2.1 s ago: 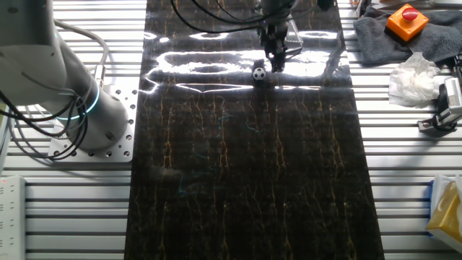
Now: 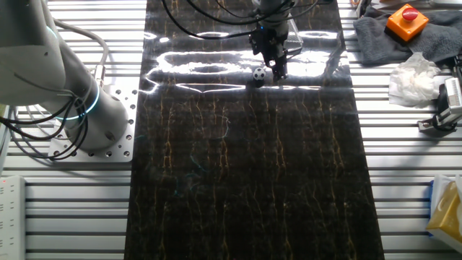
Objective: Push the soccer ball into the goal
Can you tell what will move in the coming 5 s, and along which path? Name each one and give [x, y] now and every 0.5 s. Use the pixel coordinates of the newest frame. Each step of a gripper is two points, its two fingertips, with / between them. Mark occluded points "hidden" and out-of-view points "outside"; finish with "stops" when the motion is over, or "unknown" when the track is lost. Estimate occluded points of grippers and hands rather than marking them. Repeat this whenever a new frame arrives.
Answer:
gripper: [259, 61]/[274, 80] [258, 60]/[273, 80] [258, 61]/[274, 80] [257, 56]/[276, 81] [259, 54]/[275, 81] [259, 54]/[274, 82] [256, 54]/[269, 81] [256, 53]/[267, 81] [257, 53]/[266, 81] [258, 51]/[267, 80] [259, 49]/[268, 78]

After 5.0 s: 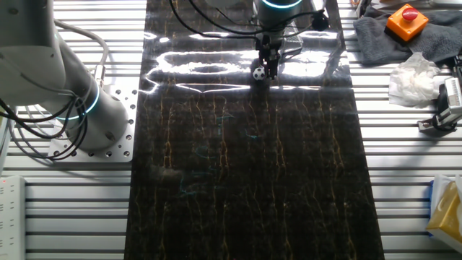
small black and white soccer ball: [259, 74] [258, 72] [258, 70] [252, 68] stops
gripper: [260, 49]/[268, 77] [260, 45]/[268, 73] [257, 46]/[265, 74] [250, 51]/[257, 74] [248, 52]/[254, 77] [248, 51]/[255, 80] [248, 51]/[254, 80] [248, 51]/[254, 80] [248, 51]/[254, 80] [255, 46]/[264, 74] [255, 47]/[270, 69]

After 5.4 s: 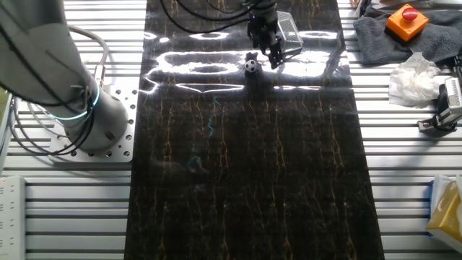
small black and white soccer ball: [251, 66] [251, 66] [251, 66] [251, 66] [251, 66] [251, 66] [251, 66] [251, 66] [250, 66] [246, 65] [237, 62]
gripper: [256, 49]/[274, 69] [255, 48]/[274, 69] [255, 47]/[274, 69] [255, 47]/[275, 69] [257, 50]/[272, 69] [258, 49]/[270, 69] [258, 50]/[271, 70] [257, 49]/[271, 69] [251, 43]/[263, 64] [245, 42]/[254, 65] [242, 41]/[250, 63]

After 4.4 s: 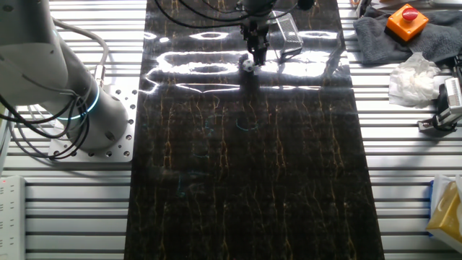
small black and white soccer ball: [248, 66] [238, 62] [233, 59] [234, 60] [234, 61] [233, 60] stops
gripper: [246, 43]/[255, 65] [243, 42]/[251, 64] [234, 40]/[244, 59] [231, 40]/[240, 59] [232, 39]/[239, 59] [232, 38]/[239, 59] [235, 38]/[240, 61] [244, 37]/[251, 60] [244, 38]/[252, 59] [242, 39]/[253, 58] [239, 40]/[256, 56]

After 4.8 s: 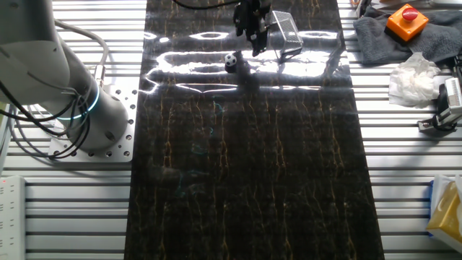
gripper: [240, 40]/[255, 57] [238, 42]/[259, 54] [238, 46]/[262, 50] [240, 50]/[265, 45] [235, 47]/[261, 38] [232, 43]/[258, 38] [225, 31]/[250, 35] [230, 47]/[257, 58] [246, 38]/[271, 50] [251, 36]/[273, 52] [241, 34]/[264, 51]

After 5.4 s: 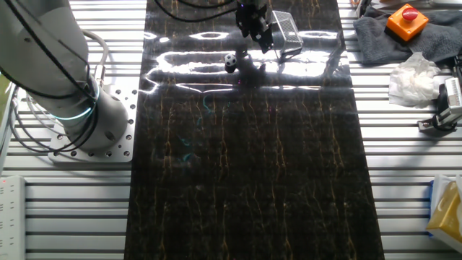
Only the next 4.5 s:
gripper: [247, 38]/[265, 54] [247, 38]/[263, 53] [250, 37]/[265, 53] [252, 37]/[266, 54] [253, 38]/[265, 57] [253, 33]/[264, 61] [254, 33]/[263, 62] [254, 32]/[262, 63] [254, 32]/[260, 63] [253, 32]/[258, 64]

